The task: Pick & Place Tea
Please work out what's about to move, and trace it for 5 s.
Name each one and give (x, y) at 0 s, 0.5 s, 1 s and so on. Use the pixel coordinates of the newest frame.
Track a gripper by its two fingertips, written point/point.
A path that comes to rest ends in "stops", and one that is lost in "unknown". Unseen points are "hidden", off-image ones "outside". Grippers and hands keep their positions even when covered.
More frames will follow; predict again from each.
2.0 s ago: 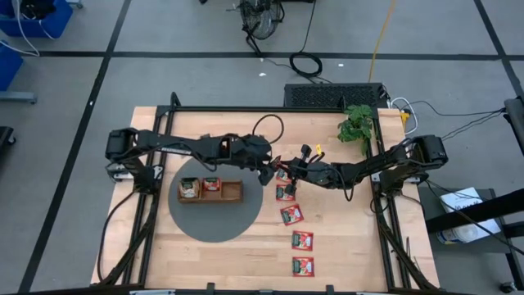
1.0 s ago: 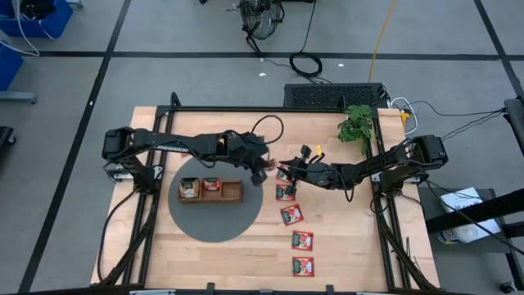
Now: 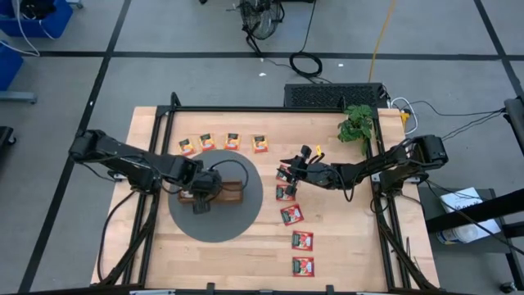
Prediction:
robot's left gripper: (208, 192)/(208, 192) (211, 191)/(211, 192) (210, 178)/(212, 184) (216, 197)/(217, 203) (216, 207)/(216, 207) (210, 189)/(210, 189) (219, 182)/(219, 184) (217, 179)/(217, 180) (216, 168)/(216, 169) stops
robot's right gripper: (276, 167)/(278, 161) (275, 167)/(278, 161) (275, 167)/(278, 161) (276, 167)/(278, 161) (275, 167)/(278, 161) (276, 167)/(278, 161) (276, 167)/(279, 161) (276, 167)/(278, 161) (275, 167)/(278, 161) (287, 167)/(289, 158) (290, 181)/(293, 165)

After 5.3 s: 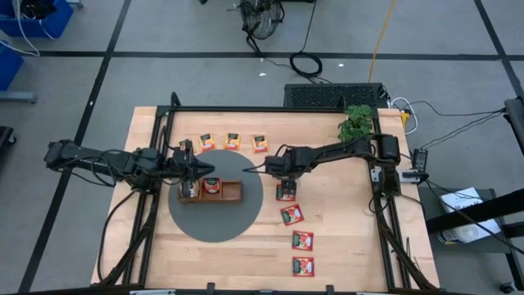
red tea bag: hidden hidden (284, 175) hidden (265, 175) stops
robot's left gripper: (216, 167)/(216, 169) (216, 167)/(216, 169) (216, 167)/(216, 169) (216, 167)/(216, 169) (216, 167)/(216, 168) (216, 165)/(216, 166) (237, 166)/(239, 172) (259, 172)/(262, 181) (262, 168)/(266, 176) (263, 171)/(267, 178) (267, 171)/(267, 173)
robot's right gripper: (286, 180)/(288, 164) (289, 186)/(291, 174) (292, 182)/(292, 180) (285, 170)/(285, 170) (263, 173)/(263, 173) stops

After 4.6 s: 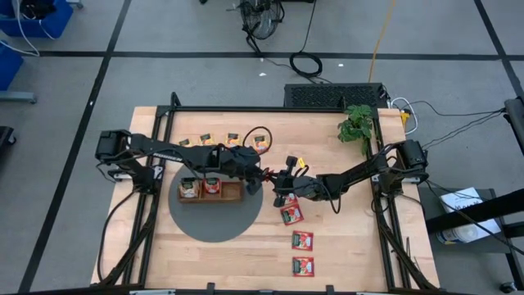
red tea bag: (266, 175) (267, 175) (258, 175) hidden hidden hidden hidden hidden hidden hidden (209, 188)
robot's left gripper: (264, 171)/(267, 178) (267, 171)/(267, 173) (258, 172)/(259, 172) (222, 184)/(222, 184) (211, 192)/(211, 192) (211, 194)/(211, 194) (214, 192)/(214, 192) (215, 191)/(215, 191) (216, 174)/(217, 179) (224, 163)/(226, 172) (212, 156)/(213, 164)
robot's right gripper: (264, 173)/(264, 173) (265, 173)/(265, 173) (264, 176)/(265, 172) (264, 177)/(266, 173) (264, 177)/(266, 173) (264, 177)/(266, 173) (264, 177)/(265, 173) (264, 177)/(265, 173) (264, 177)/(265, 173) (268, 171)/(270, 167) (277, 175)/(279, 171)

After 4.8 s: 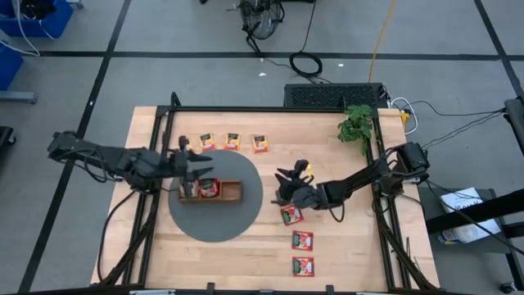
red tea bag: hidden hidden hidden (287, 198) hidden (284, 193) (281, 193) hidden (282, 162) (280, 157) (277, 153)
robot's left gripper: (215, 159)/(216, 168) (213, 157)/(214, 165) (213, 157)/(214, 165) (213, 157)/(214, 165) (213, 157)/(214, 165) (213, 157)/(214, 165) (213, 158)/(214, 165) (213, 158)/(214, 165) (213, 157)/(214, 165) (213, 153)/(214, 160) (246, 149)/(253, 157)
robot's right gripper: (274, 172)/(276, 168) (282, 176)/(283, 173) (288, 181)/(288, 176) (291, 205)/(289, 189) (289, 204)/(287, 188) (291, 201)/(289, 186) (292, 197)/(292, 188) (293, 190)/(293, 190) (278, 169)/(278, 169) (281, 154)/(281, 154) (274, 151)/(274, 151)

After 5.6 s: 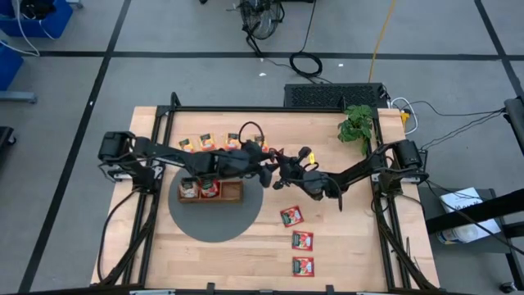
robot's left gripper: (274, 154)/(281, 163) (266, 151)/(274, 159) (267, 151)/(276, 159) (269, 152)/(277, 159) (274, 156)/(275, 157) (253, 168)/(253, 168) (213, 188)/(213, 188) (207, 191)/(207, 191) (207, 192)/(207, 192) (209, 184)/(210, 188) (217, 169)/(220, 180)
robot's right gripper: (275, 152)/(275, 152) (275, 152)/(275, 152) (274, 152)/(274, 152) (274, 153)/(274, 153) (273, 156)/(273, 156) (272, 163)/(274, 160) stops

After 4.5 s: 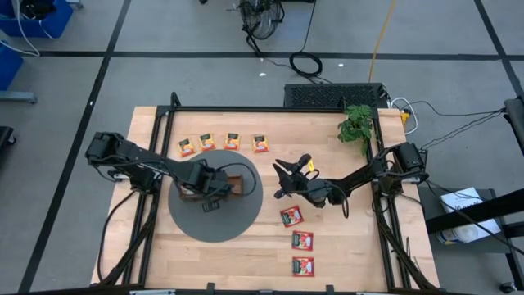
robot's left gripper: (209, 184)/(210, 188) (217, 169)/(220, 180) (229, 167)/(230, 181) (225, 161)/(227, 173) stops
robot's right gripper: (273, 161)/(275, 159) (273, 161)/(275, 159) (273, 166)/(275, 163) (289, 199)/(290, 196) (297, 222)/(297, 209) (297, 222)/(295, 209) (293, 221)/(291, 209) (298, 218)/(297, 212) (300, 215)/(299, 198) (305, 223)/(301, 207) (305, 224)/(303, 212)

